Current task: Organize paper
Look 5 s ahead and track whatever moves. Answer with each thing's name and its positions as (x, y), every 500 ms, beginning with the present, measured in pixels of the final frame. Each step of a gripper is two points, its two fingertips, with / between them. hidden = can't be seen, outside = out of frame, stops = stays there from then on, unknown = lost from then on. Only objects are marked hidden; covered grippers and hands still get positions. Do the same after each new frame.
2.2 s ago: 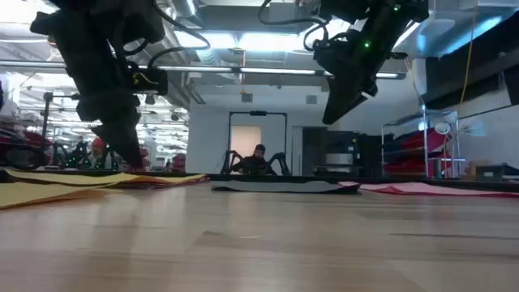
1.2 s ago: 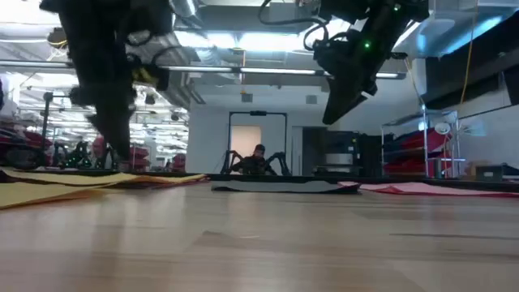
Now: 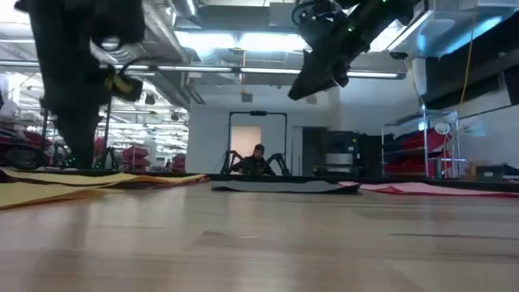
left gripper: (86, 171)/(81, 168) (103, 185)/(96, 182) (127, 172)/(122, 169) (138, 166)/(133, 164) (129, 173)/(123, 170) (140, 174)/(134, 170) (142, 158)/(136, 155) (144, 142)/(139, 140) (127, 103)/(98, 95) (100, 79)/(48, 65) (87, 164)/(65, 154)
right gripper: (289, 97)/(294, 99) (281, 94)/(286, 98) (280, 93)/(285, 98) (279, 93)/(285, 98) (281, 94)/(285, 98) (281, 94)/(285, 98) (280, 94)/(285, 98) (280, 94)/(285, 98) (271, 91)/(276, 96) (253, 86)/(258, 91) (226, 81)/(232, 86)

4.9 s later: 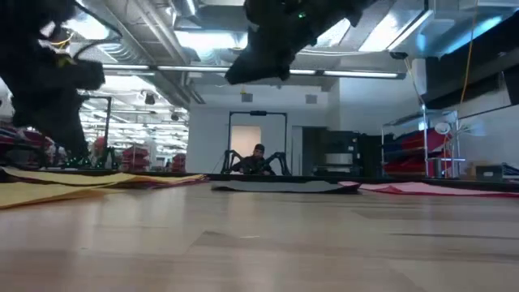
yellow paper sheet: (105, 178) (108, 178) (116, 179) stops
left gripper: (86, 159)/(63, 150) (93, 183)/(71, 172) (118, 183)/(93, 174) (134, 144)/(87, 145) (104, 108)/(42, 120) (62, 105)/(6, 116) (53, 115)/(1, 119) (47, 122)/(0, 122) (46, 122)/(0, 122) (46, 120)/(0, 121) (47, 105)/(4, 112)
right gripper: (225, 79)/(231, 84) (229, 89)/(234, 94) (229, 89)/(234, 94) (224, 100)/(230, 105) (207, 119)/(214, 124) (171, 140)/(179, 143) (174, 180)/(182, 180) (172, 177)/(180, 177) (169, 174)/(177, 174) (172, 187)/(181, 185) (170, 184)/(178, 183)

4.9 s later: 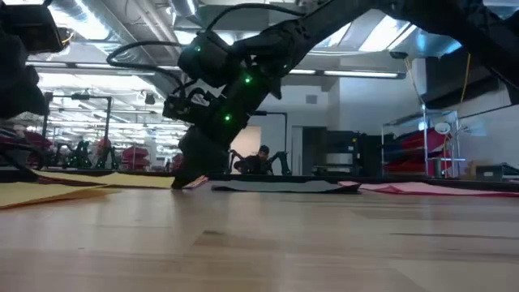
yellow paper sheet: (119, 179) (115, 178) (115, 179) (117, 179) (97, 159) (79, 144) (73, 140) (72, 153) (80, 192) (81, 200) (69, 199)
left gripper: (45, 114)/(0, 118) (54, 67)/(19, 85) (54, 71)/(18, 88) (54, 73)/(18, 89) (67, 53)/(37, 69) (84, 42)/(55, 54) (100, 53)/(64, 56) (103, 80)/(70, 76) (85, 130)/(71, 125) (99, 179)/(91, 174) (78, 188)/(70, 184)
right gripper: (172, 187)/(180, 187) (162, 169)/(169, 169) (162, 180)/(171, 179) (165, 182)/(173, 182) (111, 125)/(118, 129) (55, 68)/(62, 72) (21, 26)/(27, 27) (0, 0)/(6, 0) outside outside outside

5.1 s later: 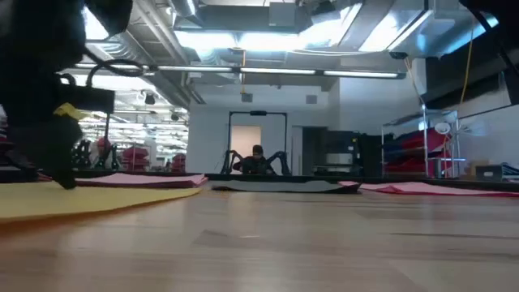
yellow paper sheet: (66, 199) (61, 198) (56, 198) (50, 197) (49, 195) (48, 193) (47, 192) (47, 192) (47, 192) (43, 193) (40, 193)
left gripper: (71, 188)/(63, 184) (48, 188)/(42, 183) (24, 187)/(21, 182) (0, 187)/(0, 182) (36, 178)/(33, 173) (72, 169)/(66, 164) (115, 170)/(107, 166) (138, 181)/(131, 178) (130, 186)/(122, 183) (116, 187)/(108, 185) (104, 171)/(96, 168)
right gripper: outside outside outside (71, 213)/(86, 216) (72, 145)/(86, 149) (73, 77)/(85, 82) (117, 37)/(129, 42) (133, 26)/(145, 32) (134, 25)/(147, 32) (134, 24)/(147, 31) outside

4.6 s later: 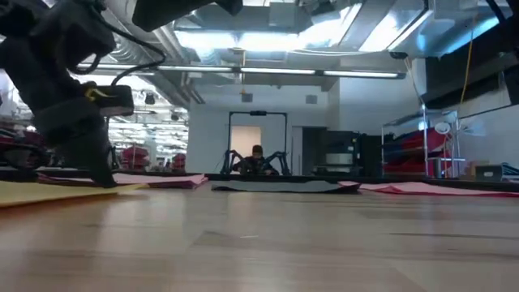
yellow paper sheet: (42, 193) (39, 193) (36, 193) (34, 193) (34, 193) (34, 193) (33, 193) (30, 183) (30, 186) (31, 192) (31, 192)
left gripper: (113, 187)/(105, 185) (102, 167)/(94, 164) (91, 147)/(82, 144) (75, 136)/(66, 132) (38, 161)/(33, 157) (0, 185)/(0, 182) outside outside outside outside outside

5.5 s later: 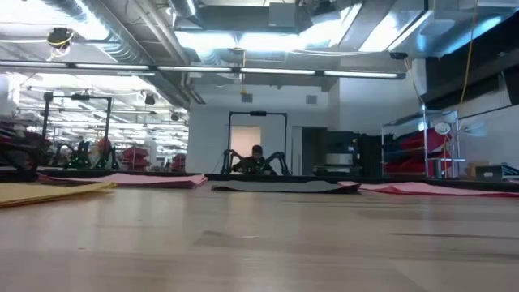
left gripper: outside outside outside outside (102, 52)/(53, 76) (161, 111)/(103, 117) (164, 146)/(103, 133) (153, 169)/(95, 148) (150, 181)/(93, 157) stops
right gripper: outside outside outside outside (247, 11)/(288, 41) (219, 67)/(280, 87) (217, 124)/(251, 119) (205, 158)/(224, 148) (194, 172)/(210, 165) (188, 180)/(202, 175) (184, 187)/(197, 182)

